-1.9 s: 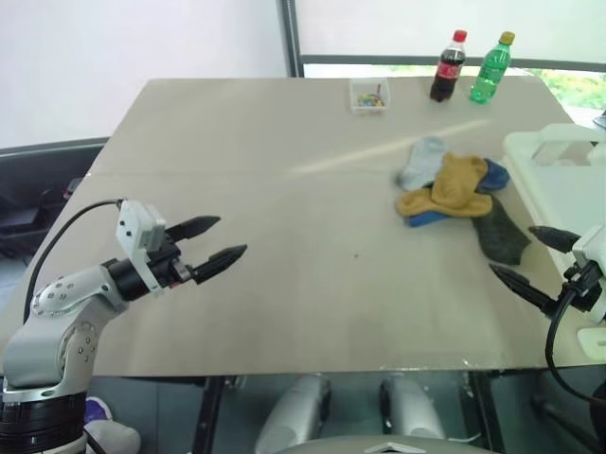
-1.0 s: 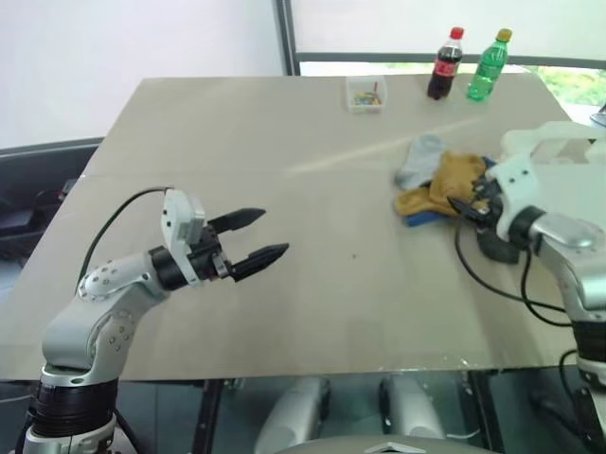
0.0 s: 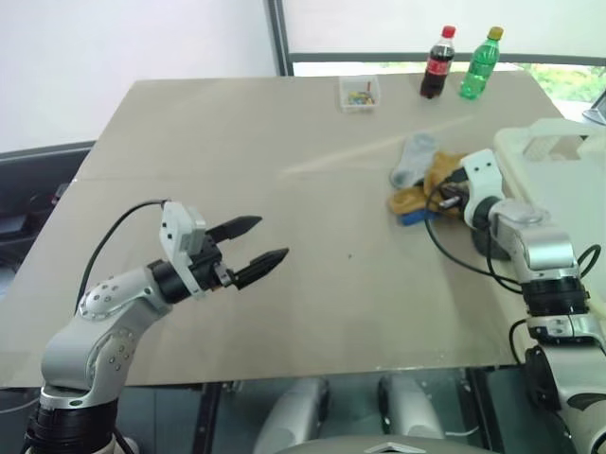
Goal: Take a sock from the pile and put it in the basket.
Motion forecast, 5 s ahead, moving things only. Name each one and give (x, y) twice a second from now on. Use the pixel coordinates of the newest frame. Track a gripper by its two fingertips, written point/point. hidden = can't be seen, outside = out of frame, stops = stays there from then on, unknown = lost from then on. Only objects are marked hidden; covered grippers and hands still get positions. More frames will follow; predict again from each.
mustard yellow sock: (449, 177) (419, 184) (359, 230) (324, 250) (311, 258) (333, 248) (359, 251) (370, 260) (368, 274) (365, 284) (365, 289)
left gripper: (262, 218)/(289, 250) (260, 219)/(288, 250) (253, 222)/(279, 251) (249, 232)/(274, 261) (243, 247)/(268, 279) (253, 252)/(280, 284) (282, 245)/(309, 269) (319, 252)/(332, 262) (325, 268)/(328, 272) (317, 267)/(323, 276) (314, 248)/(329, 271)
right gripper: (437, 190)/(442, 184) (409, 197)/(413, 192) (347, 247)/(351, 243) (328, 237)/(335, 217) (315, 233)/(323, 213) (350, 230)/(355, 222) (389, 244)/(392, 241) (402, 259)/(405, 255) (405, 271)/(408, 267) (406, 270)/(416, 262) (406, 244)/(432, 228)

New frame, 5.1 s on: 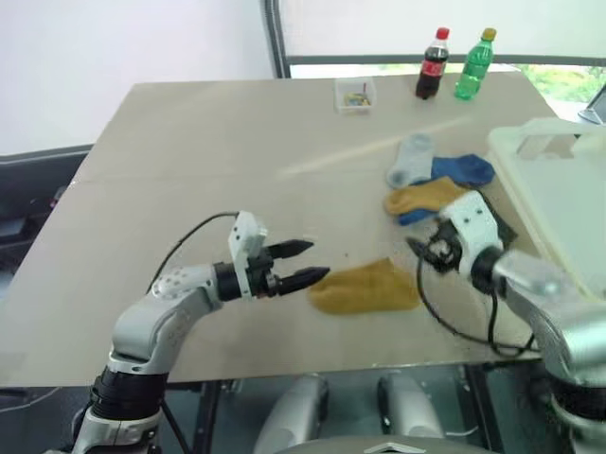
mustard yellow sock: (432, 198) (435, 198) (435, 198) (402, 202) (366, 210) (324, 227) (301, 249) (302, 252) (299, 250) (302, 247) (318, 252)
blue sock: (429, 209) hidden hidden (403, 198) (393, 200) (378, 204) stops
left gripper: (313, 244)/(330, 270) (308, 230)/(328, 255) (306, 229)/(328, 255) (302, 232)/(324, 257) (294, 241)/(315, 266) (285, 265)/(305, 290) (284, 276)/(303, 305) (275, 259)/(297, 282) (239, 252)/(266, 263) (256, 257)/(264, 261) (273, 259)/(276, 261)
right gripper: (406, 238)/(436, 221) (378, 209)/(400, 193) (392, 206)/(396, 201) (364, 209)/(367, 204) (329, 218)/(332, 213) (287, 236)/(290, 232) (259, 264)/(261, 260) (272, 219)/(289, 201) (312, 233)/(329, 217) (321, 232)/(328, 226) (343, 240)/(347, 237)

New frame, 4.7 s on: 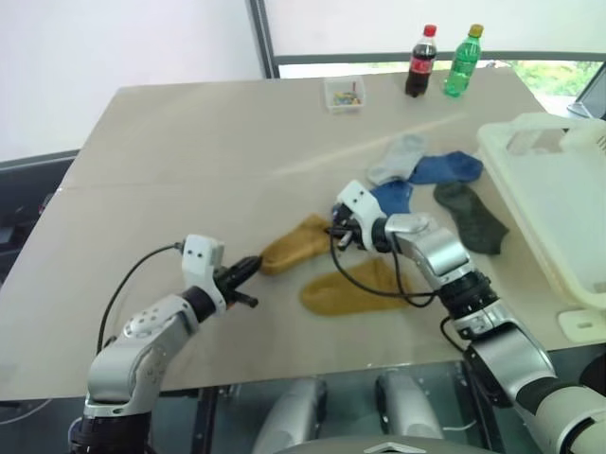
mustard yellow sock: (302, 245) (328, 256) (350, 268) (359, 281) (363, 284) stops
left gripper: (259, 257)/(262, 259) (282, 260)/(285, 263) (303, 265)/(306, 268) (311, 273)/(314, 276) (312, 272)/(319, 282) (311, 257)/(328, 287) (334, 242)/(349, 270) (357, 227)/(371, 254) (365, 220)/(383, 248) (370, 217)/(387, 245) (353, 228)/(371, 256)
right gripper: (325, 231)/(329, 228) (356, 247)/(360, 244) (382, 263)/(386, 260) (389, 278)/(393, 275) (392, 280)/(401, 275) (390, 279)/(412, 268) (390, 254)/(418, 240) (389, 228)/(425, 212) (389, 220)/(435, 201) (393, 217)/(439, 200) (383, 239)/(422, 217)

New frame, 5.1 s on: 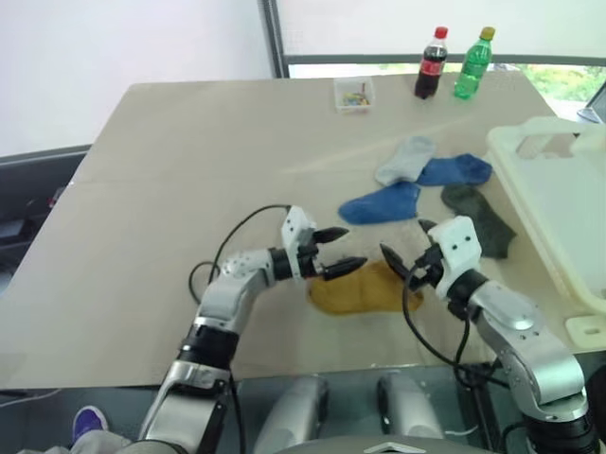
mustard yellow sock: (365, 289) (366, 290) (368, 290) (370, 290) (372, 291) (373, 291) (375, 291) (382, 288) (389, 284) (394, 283) (399, 282)
mustard yellow sock: (366, 286) (367, 288) (369, 288) (371, 288) (373, 289) (374, 289) (376, 289) (383, 285) (389, 282) (394, 280) (398, 279)
left gripper: (348, 231)/(367, 259) (344, 241)/(365, 269) (353, 257)/(365, 296) (354, 270)/(363, 309) (332, 268)/(343, 297) (321, 285)/(332, 300) (335, 304)/(344, 310) (344, 291)/(351, 296) (353, 278)/(358, 281) (372, 277)/(377, 280) (384, 277)/(389, 280)
right gripper: (381, 244)/(419, 220) (382, 277)/(412, 251) (392, 279)/(409, 259) (392, 284)/(399, 274) (392, 283)/(396, 278) (394, 280)/(398, 276) (395, 279)/(399, 275) (399, 280)/(403, 276) stops

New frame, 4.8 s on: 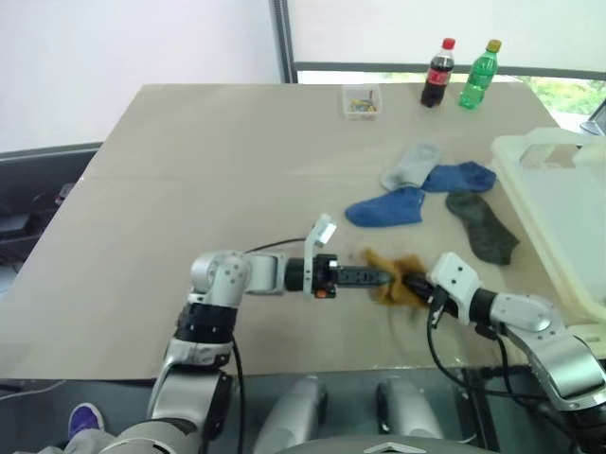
mustard yellow sock: (401, 282) (396, 283) (392, 285) (392, 285) (395, 285) (393, 285) (393, 285) (405, 284) (414, 286) (417, 290) (419, 294)
mustard yellow sock: (400, 278) (396, 280) (392, 282) (392, 282) (395, 281) (393, 281) (393, 281) (405, 280) (415, 283) (418, 288) (420, 292)
left gripper: (389, 276)/(394, 279) (376, 279)/(381, 282) (364, 282)/(368, 285) (367, 279)/(372, 282) (377, 270)/(381, 273) (371, 261)/(374, 264) (370, 252)/(374, 255) (394, 247)/(397, 250) (424, 253)/(428, 256) (432, 261)/(436, 263) (439, 268)/(443, 270)
right gripper: (402, 280)/(406, 276) (404, 281)/(408, 278) (405, 283)/(409, 279) (404, 282)/(408, 278) (403, 282)/(407, 278) (403, 282)/(407, 278) (404, 282)/(408, 279) (408, 285)/(412, 281) (412, 288)/(416, 284) (424, 294)/(433, 283) (436, 300)/(450, 282)

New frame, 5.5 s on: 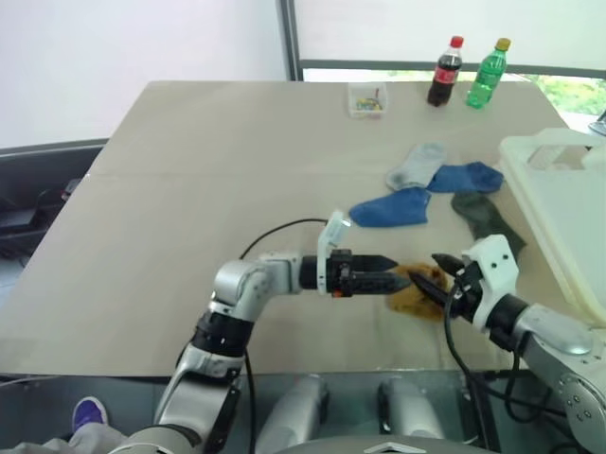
mustard yellow sock: (419, 292) (417, 291) (414, 288) (409, 290) (437, 257) (512, 175) (574, 163) (546, 166) stops
mustard yellow sock: (419, 290) (417, 289) (414, 287) (409, 288) (437, 255) (513, 173) (574, 161) (546, 164) stops
left gripper: (398, 264)/(412, 283) (382, 267)/(392, 303) (371, 270)/(379, 310) (368, 268)/(378, 307) (369, 262)/(380, 303) (374, 253)/(386, 296) (379, 231)/(396, 270) (367, 218)/(391, 253) (339, 216)/(362, 250) (304, 218)/(328, 250) (276, 219)/(300, 250)
right gripper: (408, 271)/(432, 255) (412, 288)/(434, 275) (403, 282)/(435, 266) (400, 283)/(417, 274) (431, 250)/(438, 248) (514, 164)/(521, 162) (577, 163)/(581, 158) (546, 164)/(553, 158) (509, 198)/(535, 185) (470, 239)/(505, 220) (438, 272)/(481, 249)

